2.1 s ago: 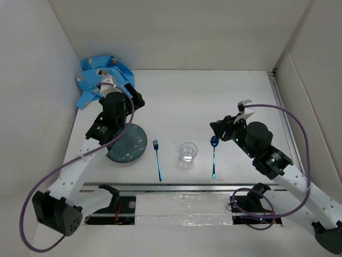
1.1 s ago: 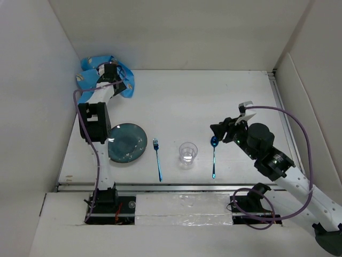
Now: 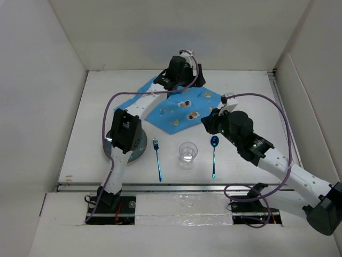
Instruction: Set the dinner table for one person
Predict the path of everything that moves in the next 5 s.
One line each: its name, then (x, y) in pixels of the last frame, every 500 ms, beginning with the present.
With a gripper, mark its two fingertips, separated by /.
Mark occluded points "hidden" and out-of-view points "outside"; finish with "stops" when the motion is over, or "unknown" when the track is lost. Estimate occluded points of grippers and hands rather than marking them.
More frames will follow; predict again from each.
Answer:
blue patterned placemat: (174, 106) (179, 108) (177, 107) (177, 107) (177, 107) (176, 105) (175, 95) (183, 73) (180, 89) (172, 99) (170, 99)
robot's left gripper: (190, 80)/(204, 80) (138, 72)/(146, 70) (148, 89)/(161, 89) (158, 93)/(169, 94) (163, 93)/(164, 93) (161, 89)/(162, 89) (162, 70)/(163, 70) (142, 46)/(143, 46) (145, 68)/(147, 68) (133, 78)/(149, 75) (122, 91)/(129, 89)
robot's right gripper: (202, 118)/(203, 118) (196, 116)/(205, 116) (212, 109)/(222, 112) (211, 103)/(220, 107) (212, 105)/(221, 110) (216, 105)/(217, 106) (210, 107)/(210, 107) (231, 72)/(231, 72) (229, 70)/(229, 70) (223, 74)/(228, 78) (217, 114)/(221, 116)

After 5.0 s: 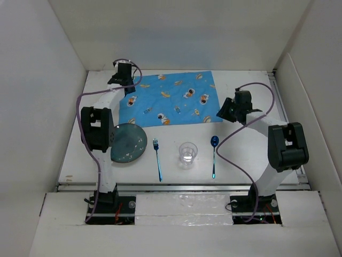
robot's left gripper: (122, 91)/(129, 89) (126, 100)/(137, 98) (129, 92)/(140, 88) (126, 93)/(135, 93) (130, 114)/(141, 115) (129, 116)/(140, 117) (125, 116)/(136, 115) (119, 119)/(126, 118) (114, 122)/(124, 121) (116, 122)/(128, 120) (117, 122)/(129, 120)
robot's right gripper: (217, 115)/(221, 117) (217, 117)/(223, 120) (222, 113)/(228, 116) (220, 117)/(225, 118) (223, 119)/(223, 119) (225, 124)/(225, 124) (224, 120)/(229, 122) (179, 110)/(179, 110) (178, 128)/(179, 127) (198, 151)/(205, 149) (195, 150)/(199, 149)

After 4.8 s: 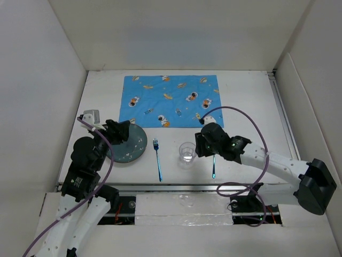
clear cup: (188, 153) (188, 138) (202, 89) (209, 79) stops
dark green plate: (126, 143) (126, 143) (126, 143) (126, 143) (126, 143) (126, 143) (126, 143) (126, 143) (126, 143) (123, 146) (135, 122)
robot's right gripper: (196, 151)/(203, 149) (196, 143)/(196, 143) (214, 75)/(214, 75) (218, 77)/(218, 77) (218, 80)/(219, 80) (219, 70)/(222, 71) (154, 130)/(155, 130) (143, 136)/(148, 135) (143, 136)/(146, 135) (139, 138)/(139, 138) (143, 128)/(143, 128)

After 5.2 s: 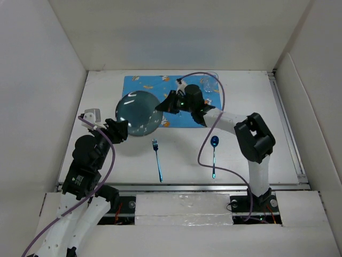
dark green plate: (139, 113) (162, 98) (166, 98) (166, 100) stops
blue metal fork: (158, 160) (158, 160) (158, 160) (158, 160) (158, 160) (158, 160) (158, 160) (158, 160) (158, 160) (155, 146) (146, 116)
robot's left gripper: (117, 121)/(127, 120) (118, 121)/(127, 120) (118, 121)/(127, 120) (117, 121)/(127, 120) (122, 121)/(123, 121) (133, 124)/(138, 123) (156, 144)/(168, 144) (155, 161)/(162, 160) (155, 156)/(159, 155) (154, 154)/(155, 154) (140, 99)/(142, 99)
robot's right gripper: (156, 108)/(156, 108) (177, 99)/(177, 99) (180, 101)/(180, 101) (179, 101)/(181, 103) (181, 100)/(186, 104) (188, 117)/(188, 117) (210, 107)/(212, 107) (217, 115)/(220, 115) (216, 117)/(219, 117) (220, 115)/(222, 115) (219, 116)/(222, 116)

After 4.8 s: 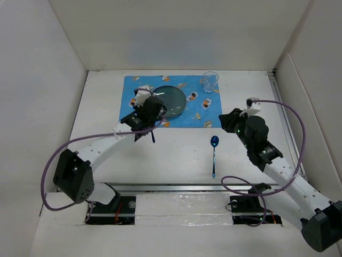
blue metal fork: (149, 120) (141, 106) (135, 100) (138, 101) stops
blue metal spoon: (214, 156) (214, 156) (214, 156) (214, 156) (214, 156) (214, 156) (214, 156) (214, 156) (214, 156) (204, 153) (201, 148)
robot's left gripper: (147, 115)/(149, 114) (141, 98)/(142, 99) (134, 95)/(136, 95) (138, 96)/(140, 97) (139, 97)/(141, 97) (137, 96)/(141, 96) (155, 89)/(157, 89) (145, 129)/(152, 131) (144, 133)/(151, 137) (145, 138)/(151, 142) (148, 139)/(155, 144)
robot's right gripper: (220, 115)/(223, 115) (219, 116)/(221, 117) (217, 117)/(220, 118) (217, 118)/(220, 118) (217, 118)/(220, 118) (218, 118)/(218, 118) (221, 118)/(221, 118) (220, 143)/(223, 143) (210, 156)/(216, 158) (201, 154)/(204, 154) (196, 148)/(200, 149)

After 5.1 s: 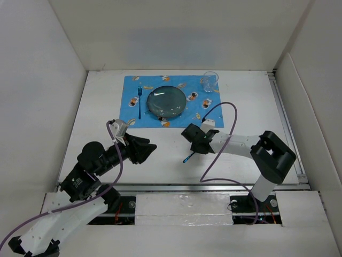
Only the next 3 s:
blue metal spoon: (200, 147) (200, 151) (200, 143) (199, 112) (195, 101) stops
robot's left gripper: (150, 140)/(156, 145) (152, 140)/(159, 145) (147, 136)/(154, 139) (129, 130)/(140, 131) (129, 130)/(141, 131) (129, 130)/(141, 131) (127, 130)/(144, 130)
robot's right gripper: (197, 147)/(201, 149) (201, 146)/(201, 146) (200, 143)/(200, 143) (198, 100)/(198, 100) (195, 94)/(195, 94) (198, 99)/(198, 99) (194, 96)/(205, 98)

